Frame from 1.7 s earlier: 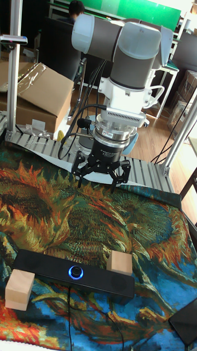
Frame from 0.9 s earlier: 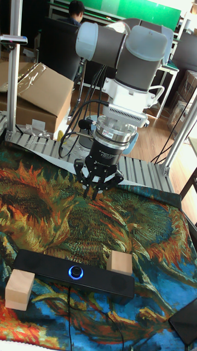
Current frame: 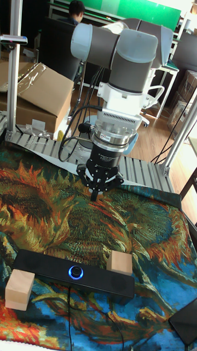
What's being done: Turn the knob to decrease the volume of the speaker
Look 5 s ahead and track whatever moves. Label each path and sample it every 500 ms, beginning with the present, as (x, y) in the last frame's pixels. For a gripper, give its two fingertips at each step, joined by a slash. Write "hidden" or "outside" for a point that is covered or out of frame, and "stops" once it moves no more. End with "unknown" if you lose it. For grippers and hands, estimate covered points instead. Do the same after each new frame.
robot gripper: (92, 200)/(94, 201) (93, 209)/(96, 209) (95, 217)/(98, 217) (94, 224)/(97, 224) (93, 230)/(96, 231) (97, 235)/(102, 235) (98, 239)/(105, 240) (88, 246)/(98, 245) (79, 252)/(91, 250) (73, 256)/(88, 254) (73, 257)/(89, 254)

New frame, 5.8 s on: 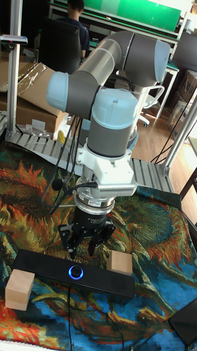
robot gripper: (73, 258)/(91, 256) (71, 263)/(89, 260) (70, 268)/(88, 264) (72, 271)/(89, 266) (73, 273)/(89, 268) (70, 274)/(86, 268) (68, 274)/(84, 269) stops

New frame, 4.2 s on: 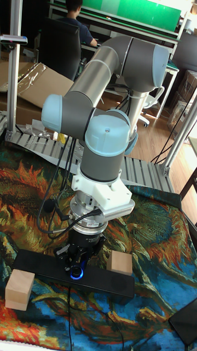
robot gripper: (69, 275)/(84, 270) (69, 275)/(84, 270) (69, 275)/(84, 270) (69, 275)/(84, 270) (69, 275)/(84, 270) (69, 275)/(83, 270) (69, 275)/(83, 270) (70, 275)/(82, 269) (70, 276)/(81, 270) (71, 276)/(80, 270) (72, 277)/(80, 270)

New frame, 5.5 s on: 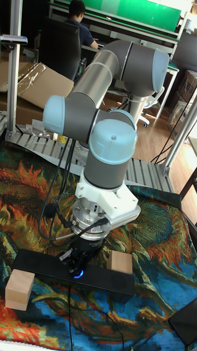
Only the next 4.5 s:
black speaker with blue-lit knob: (75, 275) (74, 276) (73, 277) (73, 278) (75, 281) (78, 284) (79, 286) (81, 287) stops
robot gripper: (72, 276)/(79, 270) (72, 277)/(79, 271) (72, 278)/(78, 271) (73, 279)/(77, 272) (76, 282)/(78, 274) (79, 284)/(79, 276) (81, 286)/(80, 277) (82, 287)/(81, 277) (82, 285)/(81, 275) (76, 273)/(79, 267)

